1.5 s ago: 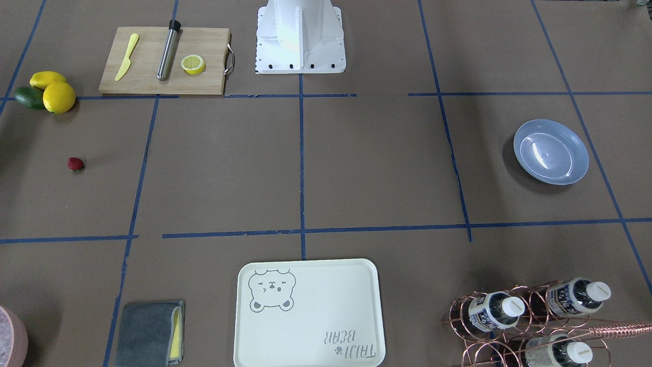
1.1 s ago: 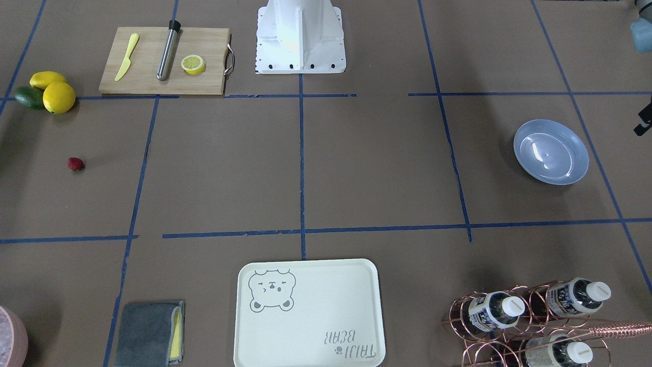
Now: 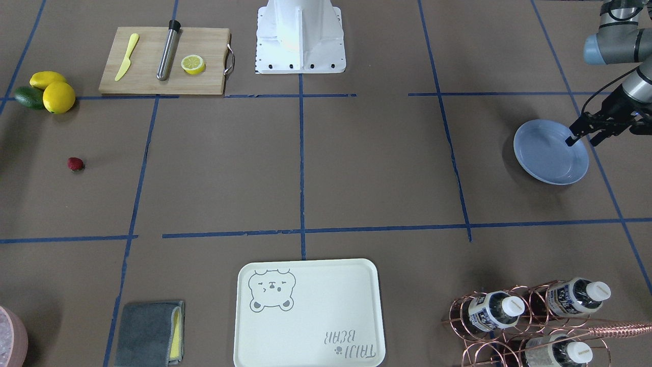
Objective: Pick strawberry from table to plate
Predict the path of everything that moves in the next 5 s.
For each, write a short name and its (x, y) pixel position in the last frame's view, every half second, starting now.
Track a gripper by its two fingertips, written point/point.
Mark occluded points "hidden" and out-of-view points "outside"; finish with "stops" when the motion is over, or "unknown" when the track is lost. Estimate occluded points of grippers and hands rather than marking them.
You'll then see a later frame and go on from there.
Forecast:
blue plate: (551, 152) (545, 150) (540, 148) (502, 152) (435, 163) (369, 173) (333, 164) (308, 157) stops
robot's left gripper: (594, 144)/(569, 143) (586, 148)/(567, 148) (576, 149)/(573, 149) (568, 142)/(566, 142) (535, 167)/(533, 167) (408, 158)/(406, 158) (354, 150)/(353, 151) (341, 143)/(339, 143) (359, 142)/(341, 146) (410, 146)/(377, 152) (422, 150)/(387, 154)
robot's right gripper: outside outside outside outside outside outside outside outside outside (6, 160)/outside (61, 175)/(23, 177)

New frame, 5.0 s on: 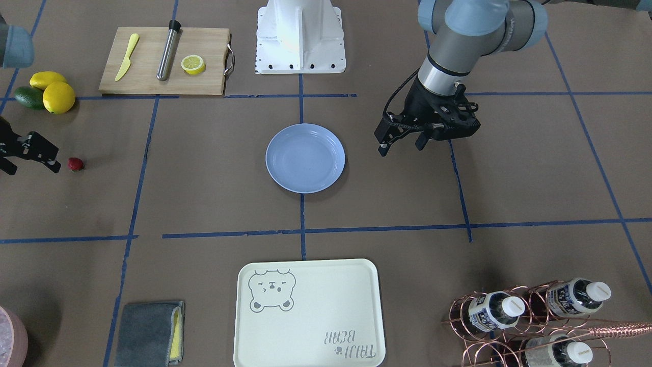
red strawberry: (75, 164) (75, 164) (75, 164) (75, 164) (75, 164) (75, 164) (87, 163) (148, 155) (209, 148) hidden hidden
robot's left gripper: (421, 150)/(386, 153) (426, 152)/(390, 155) (427, 152)/(391, 156) (427, 153)/(392, 156) (427, 153)/(392, 157) (428, 155)/(393, 158) (429, 155)/(394, 158) (444, 161)/(407, 162) (505, 177)/(465, 175) (560, 189)/(517, 184) (581, 193)/(536, 188)
robot's right gripper: (61, 174)/(23, 176) (80, 173)/(43, 176) (92, 168)/(57, 172) (90, 164)/(57, 167) (90, 165)/(64, 167) (90, 166)/(66, 169) (86, 165)/(74, 167) (109, 158)/(95, 160) (210, 150)/(197, 151) (284, 154)/(271, 155) (311, 162)/(299, 162)

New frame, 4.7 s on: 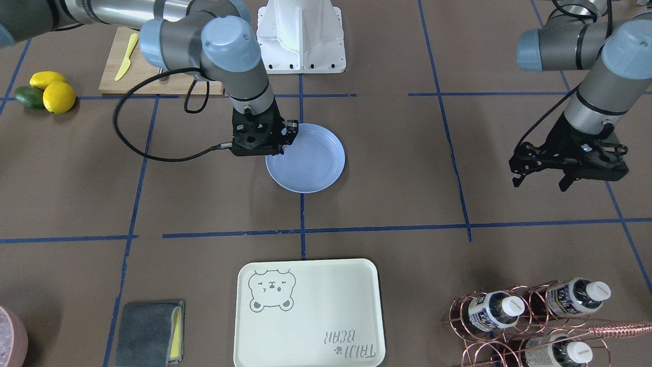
robot's left gripper: (574, 192)/(530, 187) (582, 193)/(538, 188) (584, 193)/(539, 189) (591, 194)/(546, 191) (629, 192)/(582, 185) outside/(641, 171) outside outside outside stops
robot's right gripper: (300, 159)/(288, 159) (310, 162)/(299, 162) (311, 161)/(296, 161) (315, 159)/(279, 159) (250, 171)/(206, 170) (124, 189)/(72, 196) outside outside outside outside outside

